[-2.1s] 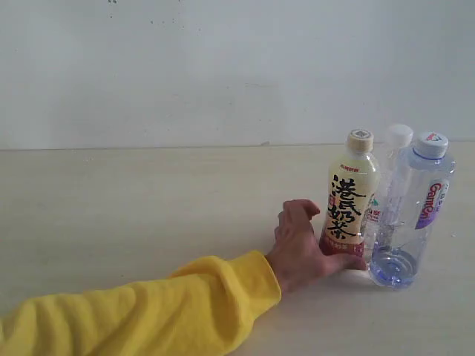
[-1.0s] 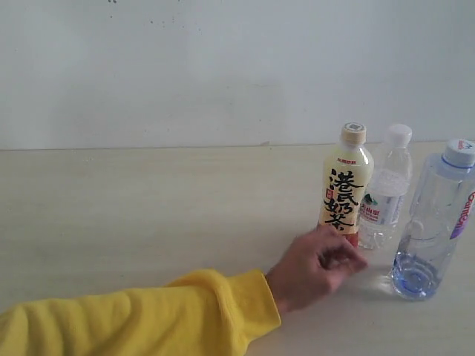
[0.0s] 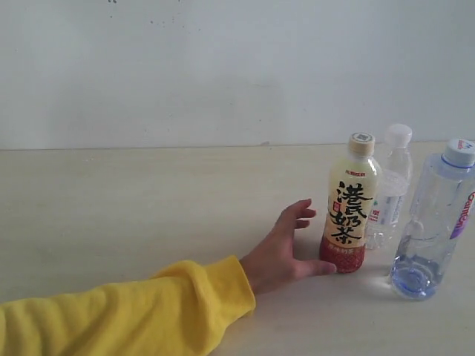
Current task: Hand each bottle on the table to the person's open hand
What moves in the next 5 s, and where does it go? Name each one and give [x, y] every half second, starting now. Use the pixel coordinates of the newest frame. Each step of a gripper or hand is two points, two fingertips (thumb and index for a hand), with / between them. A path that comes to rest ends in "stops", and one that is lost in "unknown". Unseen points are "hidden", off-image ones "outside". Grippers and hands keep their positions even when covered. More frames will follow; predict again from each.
blue-tinted Ganten water bottle: [436, 220] [436, 220] [436, 220] [436, 220] [439, 220] [439, 223] [425, 239] [322, 216] [219, 193] [85, 179] hidden
person's hand with yellow sleeve: [334, 268]/[310, 202] [265, 267]/[280, 213] [263, 263]/[301, 206] [260, 297]/[296, 216] [264, 284]/[298, 206] [266, 275]/[300, 198] [261, 279]/[301, 194] [235, 255]/[258, 190] [209, 232]/[215, 185] [106, 212]/[102, 177] outside
robot's right gripper: outside outside outside [443, 136]/outside [427, 149]/outside [442, 146]/outside [440, 137]/outside [287, 110]/[316, 101] [235, 112]/[277, 97] [333, 74]/[394, 55] [360, 158]/[419, 138]

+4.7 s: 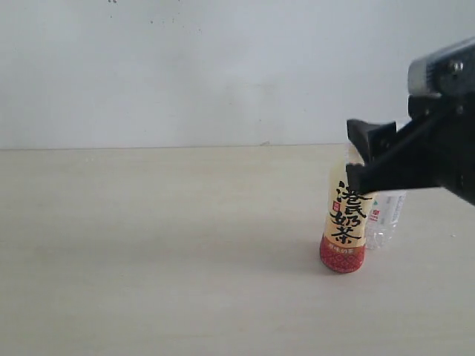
cream and red milk tea bottle: [351, 204] [351, 204] [351, 204] [351, 204] [351, 204] [346, 199] [278, 199] [190, 206] hidden hidden hidden
person's hand with yellow sleeve: outside outside outside [272, 281]/[266, 200] [292, 259]/[284, 190] [286, 243]/[283, 188] [287, 241]/[280, 192] [217, 237]/[206, 204] outside outside [103, 270]/[134, 209]
robot's right gripper: [353, 131]/[412, 109] [353, 156]/[412, 135] [348, 163]/[404, 149] [351, 144]/[406, 134] [333, 150]/[383, 139] [341, 143]/[368, 135] [265, 131]/[292, 119] [220, 118]/[272, 95] [365, 88]/[440, 68] [404, 145]/[473, 133] [387, 142]/[446, 134]

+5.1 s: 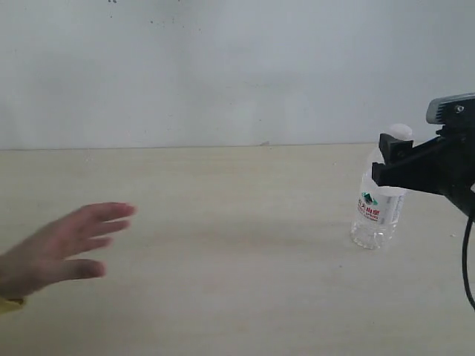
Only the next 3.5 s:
clear water bottle with white label: [384, 189] [384, 189] [330, 180] [259, 186] hidden hidden hidden hidden
person's hand with yellow sleeve: [103, 270]/[134, 209] [288, 273]/[273, 205] [281, 254]/[261, 174] [258, 236]/[241, 176] outside outside outside outside
robot's right gripper: [385, 142]/[443, 135] [369, 136]/[416, 128] [349, 105]/[377, 98] [239, 122]/[267, 111] [402, 49]/[440, 40] outside outside outside

